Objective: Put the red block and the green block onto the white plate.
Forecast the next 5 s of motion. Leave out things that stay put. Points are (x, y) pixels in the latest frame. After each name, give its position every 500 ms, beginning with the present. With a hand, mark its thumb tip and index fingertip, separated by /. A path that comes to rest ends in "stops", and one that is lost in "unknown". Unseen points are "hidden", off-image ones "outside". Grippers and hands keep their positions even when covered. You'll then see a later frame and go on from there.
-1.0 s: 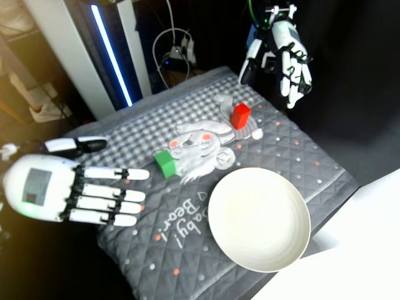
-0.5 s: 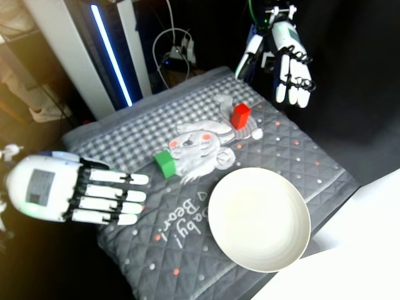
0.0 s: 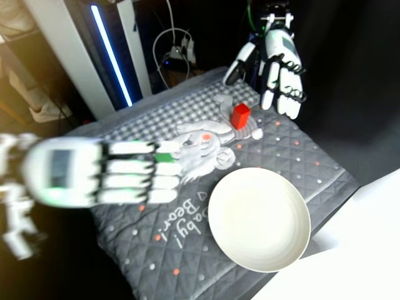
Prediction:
red block: (241, 116) (241, 116) (241, 116) (241, 116) (241, 116) (238, 113) (237, 110) (237, 108) (249, 127) (262, 145) (264, 167)
left robot hand: (136, 157)/(179, 147) (160, 156)/(208, 137) (160, 157)/(206, 143) (160, 159)/(205, 149) (160, 160)/(203, 155) (162, 161)/(193, 159) (162, 161)/(186, 160) (161, 160)/(181, 159) (199, 168)/(221, 166) (236, 176)/(260, 174) (204, 163)/(239, 164)
right robot hand: (226, 84)/(265, 109) (223, 93)/(254, 123) (224, 97)/(250, 127) (224, 101)/(246, 131) (224, 104)/(242, 136) (228, 108)/(237, 129) (229, 109)/(234, 126) (227, 107)/(234, 124) (237, 127)/(250, 144) (247, 148)/(266, 164) (245, 124)/(279, 141)

